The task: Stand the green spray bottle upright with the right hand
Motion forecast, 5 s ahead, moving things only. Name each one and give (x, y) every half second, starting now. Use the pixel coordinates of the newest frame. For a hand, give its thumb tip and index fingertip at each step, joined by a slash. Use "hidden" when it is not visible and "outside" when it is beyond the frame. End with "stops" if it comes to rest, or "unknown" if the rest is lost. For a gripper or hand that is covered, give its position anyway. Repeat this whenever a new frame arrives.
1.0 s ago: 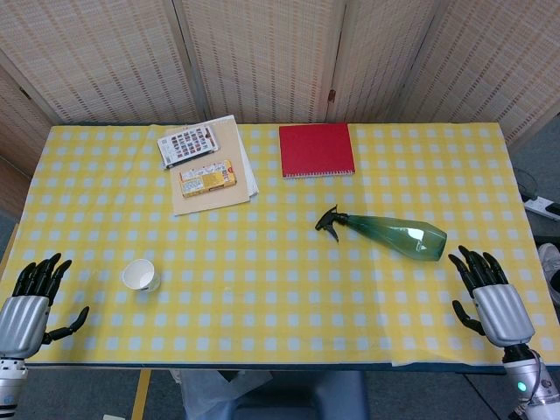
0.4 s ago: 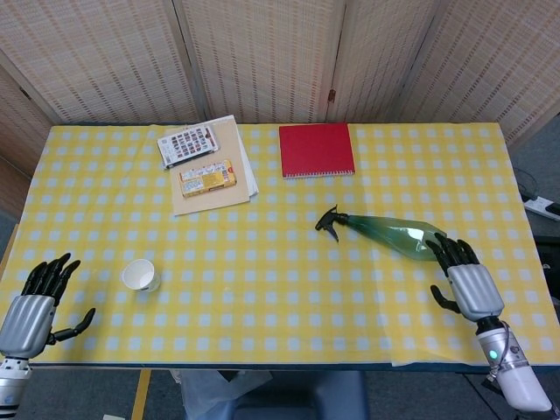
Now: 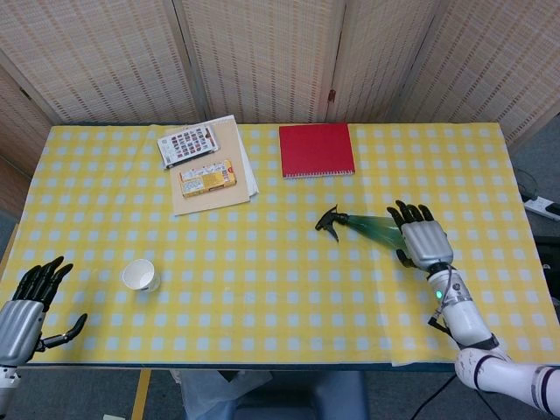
green spray bottle: (392, 234) (392, 234) (392, 234) (390, 232) (378, 222) (366, 211) (373, 219) (377, 236) (381, 246) (386, 254) (392, 257)
left hand: (86, 315)/(72, 264) (73, 308)/(58, 260) (70, 308)/(54, 260) (71, 308)/(56, 260) stops
right hand: (398, 250)/(388, 208) (356, 236)/(349, 199) (360, 239)/(353, 204) (363, 234)/(359, 201) (354, 221)/(355, 191) (347, 208)/(356, 179) (360, 215)/(377, 187) (365, 232)/(381, 208) (371, 243)/(388, 219) (376, 250)/(394, 227) (382, 255)/(399, 229)

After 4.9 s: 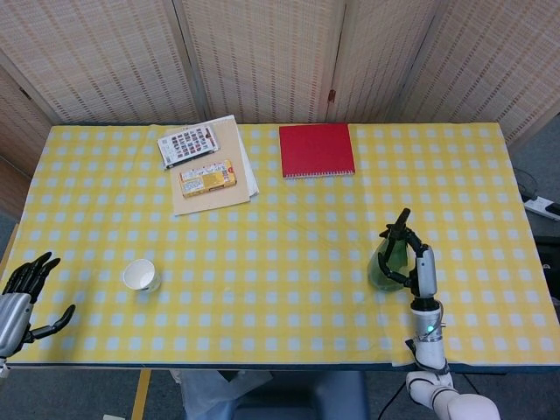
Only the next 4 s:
green spray bottle: (389, 256) (401, 260) (410, 265) (418, 269) (418, 267) (418, 267) (418, 272) (411, 270) (410, 269)
right hand: (380, 254)/(397, 229) (392, 258)/(404, 226) (406, 267)/(418, 231) (427, 271)/(447, 230) (428, 270)/(453, 226) (427, 273)/(451, 226) (431, 283)/(466, 233) (423, 281)/(457, 229) (434, 297)/(466, 244)

